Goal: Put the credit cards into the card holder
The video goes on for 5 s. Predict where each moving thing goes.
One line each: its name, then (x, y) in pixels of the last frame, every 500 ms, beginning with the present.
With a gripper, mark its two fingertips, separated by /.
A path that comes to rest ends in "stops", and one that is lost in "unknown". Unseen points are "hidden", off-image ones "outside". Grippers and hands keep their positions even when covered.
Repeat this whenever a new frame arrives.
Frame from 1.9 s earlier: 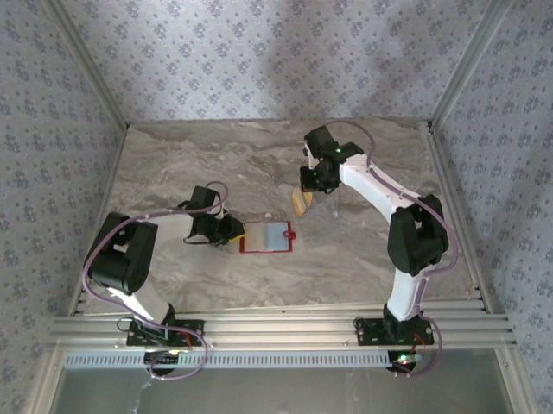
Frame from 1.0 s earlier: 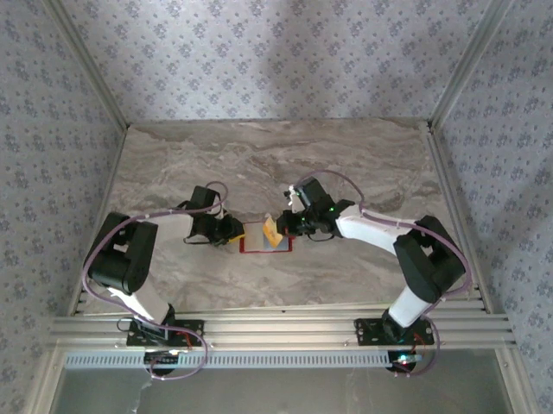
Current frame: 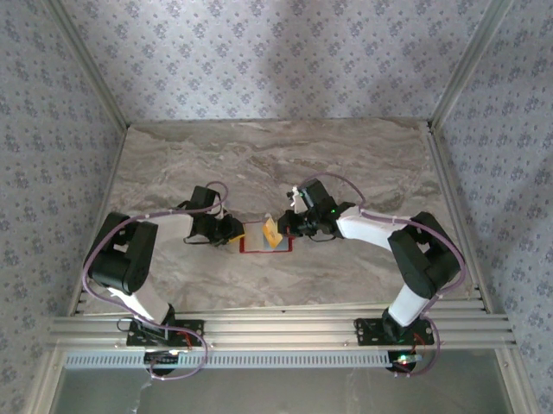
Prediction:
gold credit card: (272, 232) (273, 233) (272, 234) (270, 235) (267, 235) (261, 235) stops
robot's right gripper: (277, 229)/(278, 230) (279, 230)/(279, 230) (277, 230)/(277, 230) (276, 232)/(276, 232) (273, 230)/(274, 230) (268, 232)/(268, 232) (265, 234)/(266, 234) (264, 237)/(265, 237) (262, 241)/(272, 242) (269, 218)/(276, 217) (280, 231)/(289, 228)

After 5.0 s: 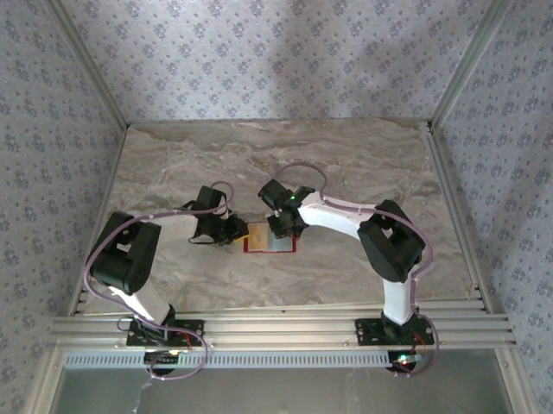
robot's right gripper: (280, 231)/(289, 228) (283, 228)/(292, 225) (281, 226)/(289, 223) (282, 228)/(289, 226) (283, 227)/(284, 227) (280, 223)/(281, 223) (265, 220)/(266, 220) (250, 222)/(256, 222) (249, 219)/(258, 220) (288, 197)/(300, 198) (292, 193)/(305, 192)

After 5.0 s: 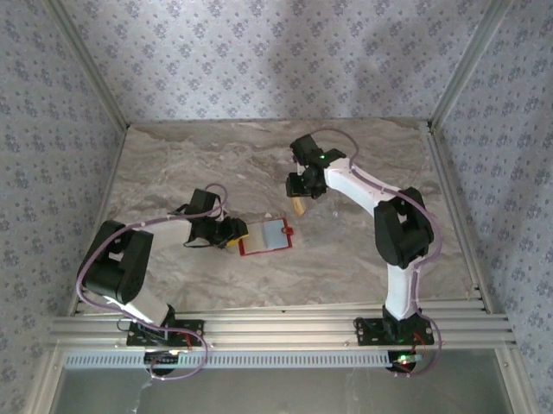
robot's right gripper: (292, 192)/(305, 192) (292, 198)/(304, 197) (286, 201)/(297, 200) (287, 199)/(296, 200) (290, 196)/(297, 197) (291, 195)/(298, 197) (290, 197)/(299, 198) (287, 198)/(294, 199) (289, 198)/(293, 199) (291, 197)/(294, 198) (297, 195)/(298, 195)

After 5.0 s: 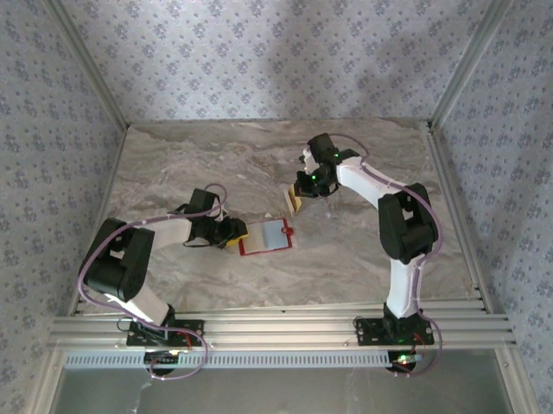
gold credit card: (295, 198) (286, 207) (278, 216) (270, 225) (269, 232) (271, 230) (271, 231) (269, 232) (269, 231) (273, 230) (274, 231)
robot's left gripper: (239, 240)/(247, 234) (240, 239)/(248, 234) (240, 239)/(248, 234) (240, 239)/(248, 234) (240, 239)/(248, 234) (240, 239)/(248, 234) (240, 239)/(248, 234) (240, 239)/(248, 234) (240, 239)/(248, 234) (235, 240)/(242, 235) (249, 226)/(251, 225)
robot's right gripper: (297, 195)/(297, 195) (301, 189)/(302, 189) (300, 184)/(301, 184) (274, 222)/(274, 222) (272, 228)/(273, 228) (275, 227)/(276, 227) (275, 228)/(276, 228) (272, 229)/(273, 229) (274, 228)/(275, 228) (276, 227)/(277, 228) (279, 229)/(280, 229)

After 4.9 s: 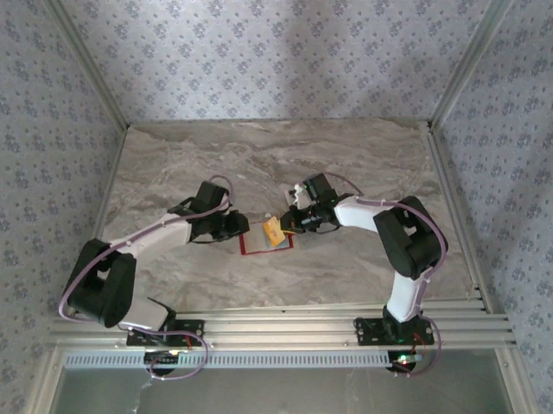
gold credit card: (274, 231) (276, 232) (277, 231) (275, 231) (273, 233) (273, 234) (272, 233) (272, 234) (270, 235) (265, 234) (262, 234)
robot's right gripper: (279, 229)/(280, 229) (280, 229)/(281, 230) (283, 229)/(283, 229) (282, 225)/(282, 226) (278, 231)/(279, 231) (278, 231)/(278, 231) (277, 229)/(277, 230) (277, 231)/(277, 231) (275, 231)/(276, 231) (271, 230)/(272, 230) (267, 232)/(267, 232)

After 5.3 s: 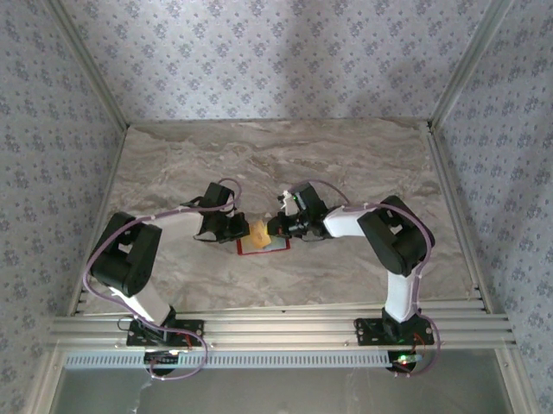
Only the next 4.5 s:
gold credit card: (260, 235) (260, 234) (257, 235) (255, 235) (250, 236) stops
robot's left gripper: (246, 234)/(247, 234) (245, 235)/(249, 233) (234, 236)/(234, 236) (237, 240)/(237, 240) stops
robot's right gripper: (266, 232)/(266, 232) (265, 231)/(266, 231) (264, 232)/(265, 232) (262, 233)/(262, 233) (255, 234)/(255, 234) (255, 236)/(257, 236) (257, 238)/(265, 239) (265, 218)/(269, 217) (274, 229)/(281, 226) (275, 228)/(282, 226)

